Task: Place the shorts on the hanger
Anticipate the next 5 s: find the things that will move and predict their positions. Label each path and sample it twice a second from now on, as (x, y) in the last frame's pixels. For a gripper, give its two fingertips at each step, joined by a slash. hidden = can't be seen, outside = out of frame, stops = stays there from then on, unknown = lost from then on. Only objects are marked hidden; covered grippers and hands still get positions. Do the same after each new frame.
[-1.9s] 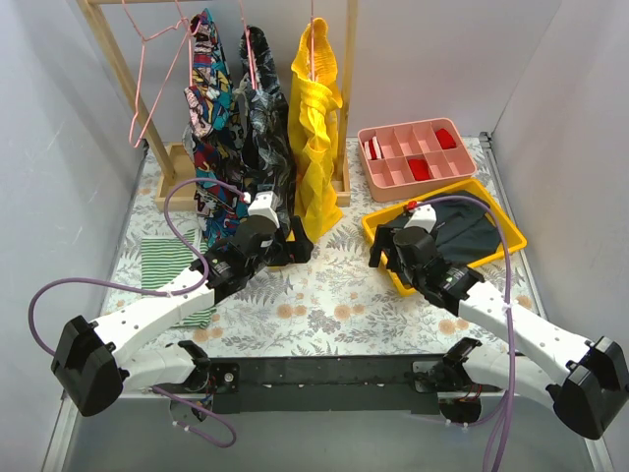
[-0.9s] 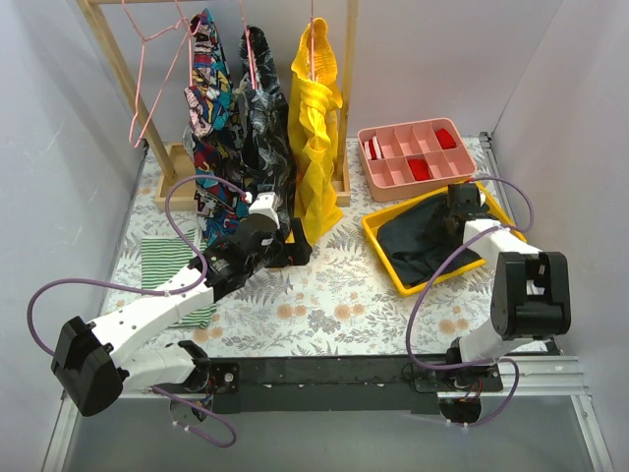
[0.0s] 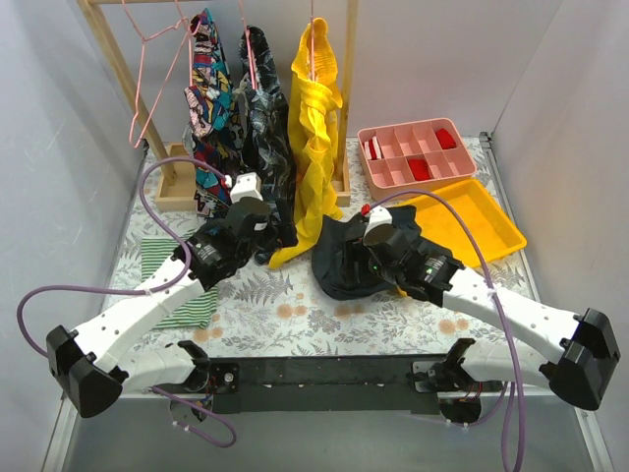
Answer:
dark gray shorts: (375, 253) (377, 255) (377, 255) (377, 255) (369, 257) (378, 264) (382, 266) (382, 266) (377, 261) (363, 228) (343, 210)
robot's left gripper: (257, 235)/(295, 228) (277, 255)/(308, 250) (301, 261)/(330, 258) (309, 256)/(324, 254) (290, 247)/(316, 242) (301, 254)/(324, 251) (325, 233)/(352, 231) (328, 249)/(351, 250) (337, 261)/(339, 261) (283, 186)/(286, 186) (265, 178)/(269, 178)
robot's right gripper: (340, 269)/(364, 263) (355, 221)/(374, 219) (409, 204)/(429, 211) (410, 216)/(410, 216) (385, 248)/(385, 248) (425, 281)/(425, 281) (444, 278)/(444, 278) (445, 279)/(445, 279) (445, 268)/(445, 268) (441, 164)/(441, 164) (408, 123)/(408, 123)

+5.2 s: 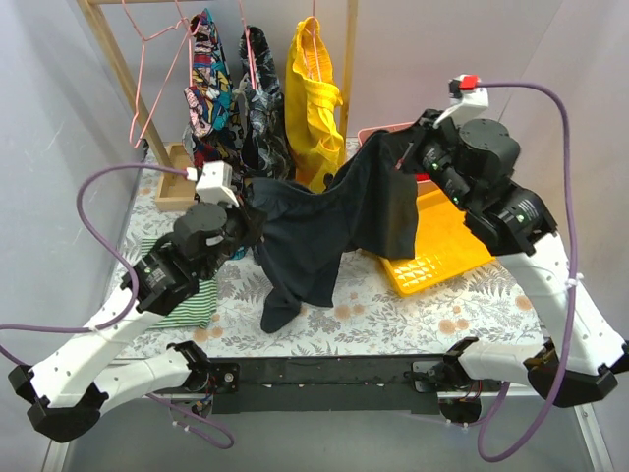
dark gray shorts: (334, 218) (313, 211) (305, 225) (317, 273) (319, 283) stops
pink wire hanger: (156, 65) (156, 65) (156, 65) (156, 65) (156, 65) (156, 65) (156, 65) (156, 65) (148, 63) (141, 65) (144, 70)
robot's left gripper: (264, 212)/(266, 212) (239, 200)/(241, 199) (244, 221)/(247, 221) (258, 294)/(274, 285) (220, 210)/(251, 198) (146, 109)/(178, 90) (114, 86)/(147, 70) (131, 87)/(151, 80) (148, 91)/(154, 89) (147, 78)/(150, 77) (148, 88)/(151, 87)
robot's right gripper: (386, 135)/(386, 135) (356, 107)/(356, 107) (359, 179)/(359, 179) (376, 279)/(382, 279) (373, 259)/(389, 258) (368, 264)/(384, 261) (363, 270)/(378, 266) (362, 274)/(376, 269) stops

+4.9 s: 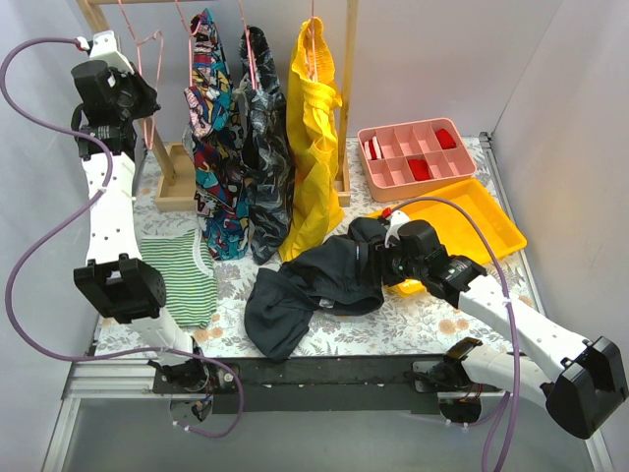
pink wire hanger: (146, 72) (139, 65) (142, 76) (147, 95) (280, 123) (314, 227) (297, 275) (300, 283) (304, 289) (312, 282) (309, 250)
robot's left gripper: (152, 91)/(155, 91) (145, 82)/(147, 81) (144, 96)/(147, 95) (148, 125)/(151, 124) (281, 145)/(284, 146) (303, 244)/(305, 245) (283, 291)/(286, 292) (285, 304)/(287, 305) (288, 309)/(290, 310) (296, 301)/(298, 302) (298, 274)/(300, 275)
robot's right gripper: (361, 275)/(375, 271) (362, 274)/(376, 269) (363, 273)/(377, 268) (369, 272)/(384, 267) (384, 263)/(400, 261) (392, 285)/(407, 285) (378, 299)/(392, 297) (372, 301)/(387, 298) (379, 300)/(380, 300) (375, 282)/(375, 282) (357, 217)/(357, 217)

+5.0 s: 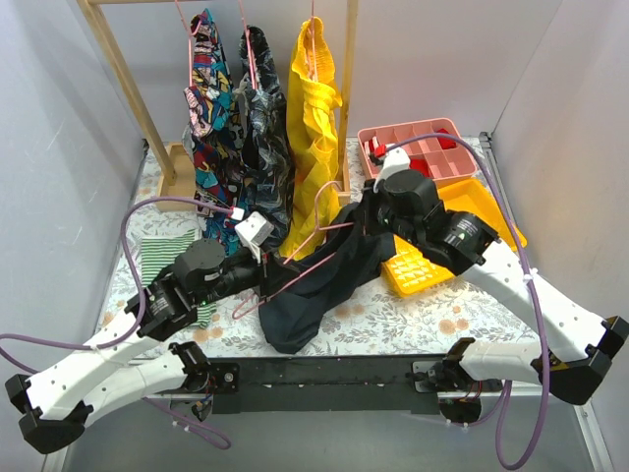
dark gray shorts: (324, 276) (335, 263) (338, 258) (341, 256) (342, 258) (345, 257) (350, 265) (354, 271) (352, 276) stops
pink wire hanger: (309, 248) (309, 235) (313, 232) (319, 232) (327, 236) (341, 245) (347, 252) (351, 269) (349, 288) (350, 293) (351, 293)
robot's left gripper: (298, 270)/(300, 272) (304, 255)/(306, 257) (308, 254)/(310, 256) (312, 254)/(314, 256) (324, 262)/(326, 264) (326, 261)/(338, 273) (302, 256)/(315, 258) (279, 258)/(295, 254) (292, 257)/(307, 252) (296, 260)/(313, 259) (298, 269)/(309, 268)
robot's right gripper: (355, 211)/(355, 211) (337, 207)/(337, 207) (341, 222)/(360, 216) (347, 197)/(360, 202) (347, 202)/(349, 207) (355, 215)/(355, 215) (362, 231)/(362, 231) (367, 249)/(367, 249) (367, 266)/(367, 266) stops

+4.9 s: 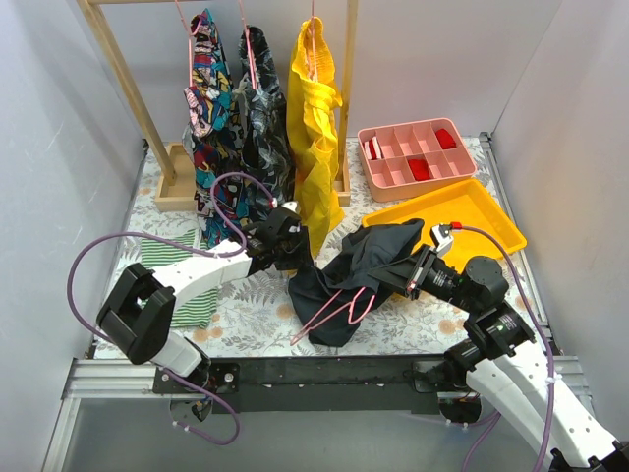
dark gray shorts: (352, 277) (355, 278) (367, 278) (365, 275) (352, 259) (332, 251) (330, 265) (325, 275) stops
pink wire hanger: (351, 294) (352, 288) (363, 256) (363, 246) (356, 232) (334, 216) (328, 240) (324, 248) (317, 251) stops
robot's left gripper: (299, 264)/(312, 263) (294, 282)/(296, 282) (289, 289)/(291, 289) (279, 283)/(281, 282) (269, 242)/(271, 242) (294, 214)/(296, 216) (302, 248)/(308, 252) (288, 248)/(307, 263) (260, 253)/(282, 271) (259, 265)/(282, 286) (263, 269)/(286, 291)
robot's right gripper: (369, 271)/(369, 271) (371, 265)/(371, 265) (385, 234)/(385, 234) (387, 225)/(387, 225) (382, 209)/(382, 209) (351, 196)/(351, 196) (350, 220)/(350, 220) (343, 232)/(343, 232) (340, 234)/(340, 234) (341, 234)/(341, 234) (340, 228)/(340, 228)

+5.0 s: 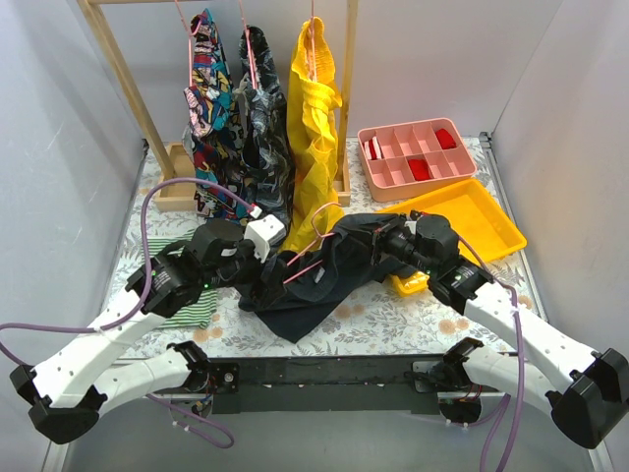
dark gray shorts: (323, 276) (324, 272) (322, 271) (309, 275) (273, 271) (224, 254) (186, 242) (128, 238) (111, 235) (157, 223) (177, 224)
pink wire hanger: (316, 247) (314, 242) (311, 231) (290, 225) (248, 207) (173, 195) (109, 190) (44, 188) (42, 182) (115, 155) (151, 151)
robot's left gripper: (263, 268)/(286, 291) (279, 277)/(284, 283) (288, 270)/(291, 273) (269, 275)/(271, 277) (226, 266)/(229, 268) (160, 260)/(163, 263) (114, 259)/(117, 262) (54, 265)/(57, 266) (56, 256)/(60, 256) (127, 211)/(133, 211) (156, 208)/(161, 207)
robot's right gripper: (340, 228)/(340, 228) (338, 222)/(338, 222) (341, 212)/(340, 226) (343, 190)/(353, 204) (340, 174)/(365, 169) (327, 181)/(350, 172) (322, 196)/(344, 186) (323, 204)/(345, 194) (323, 206)/(345, 197) (323, 212)/(343, 202) (326, 217)/(346, 207)

